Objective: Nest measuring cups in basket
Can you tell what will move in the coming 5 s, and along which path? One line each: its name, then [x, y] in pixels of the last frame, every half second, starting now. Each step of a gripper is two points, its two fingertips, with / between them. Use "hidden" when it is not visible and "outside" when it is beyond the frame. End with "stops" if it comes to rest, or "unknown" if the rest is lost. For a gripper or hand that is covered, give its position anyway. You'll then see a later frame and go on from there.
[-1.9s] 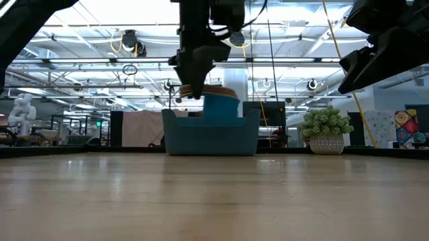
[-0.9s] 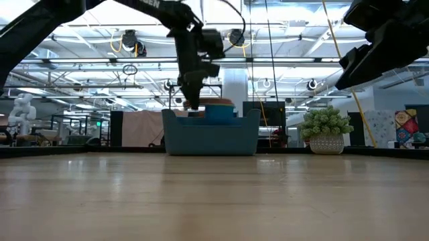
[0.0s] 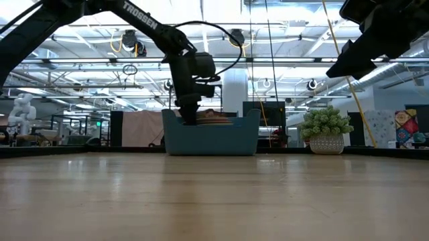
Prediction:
robot's left gripper: [194, 131]/[195, 131] [199, 135]/[200, 135] [197, 136]/[198, 136] [196, 136]/[197, 137] [196, 136]/[197, 137] [196, 136]/[197, 137] [196, 137]/[197, 138] [195, 137]/[197, 139] [198, 127]/[200, 130] [216, 89]/[218, 87] [192, 8]/outside
robot's right gripper: [339, 57]/[330, 69] [338, 57]/[329, 68] [338, 57]/[329, 68] [338, 57]/[329, 68] [338, 57]/[329, 68] [338, 57]/[329, 68] [338, 57]/[329, 68] [338, 57]/[329, 68] [338, 57]/[329, 68] [334, 44]/[325, 56] [358, 11]/[349, 25]

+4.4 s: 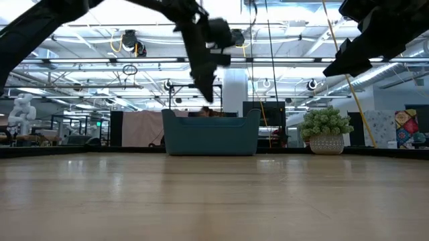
robot's left gripper: [211, 103]/[212, 103] [203, 14]/[203, 4] [157, 25]/[155, 17] [139, 49]/[139, 48] [141, 42]/[141, 42] [148, 53]/[148, 53] [147, 47]/[147, 47] [138, 31]/[138, 31] [115, 9]/[115, 9] outside outside
robot's right gripper: [336, 57]/[327, 68] [355, 5]/[345, 20] [358, 15]/[351, 25] [357, 24]/[353, 29] [356, 17]/[356, 17] [338, 50]/[338, 50] [334, 49]/[334, 49] [337, 11]/[337, 11] outside outside outside

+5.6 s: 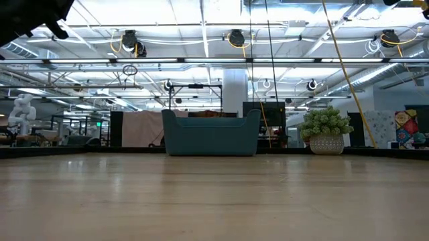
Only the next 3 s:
robot's left gripper: outside outside [109, 61]/[109, 61] [112, 84]/[112, 84] stops
robot's right gripper: outside outside [338, 48]/[338, 48] [340, 64]/[340, 64] [339, 53]/[339, 53] stops

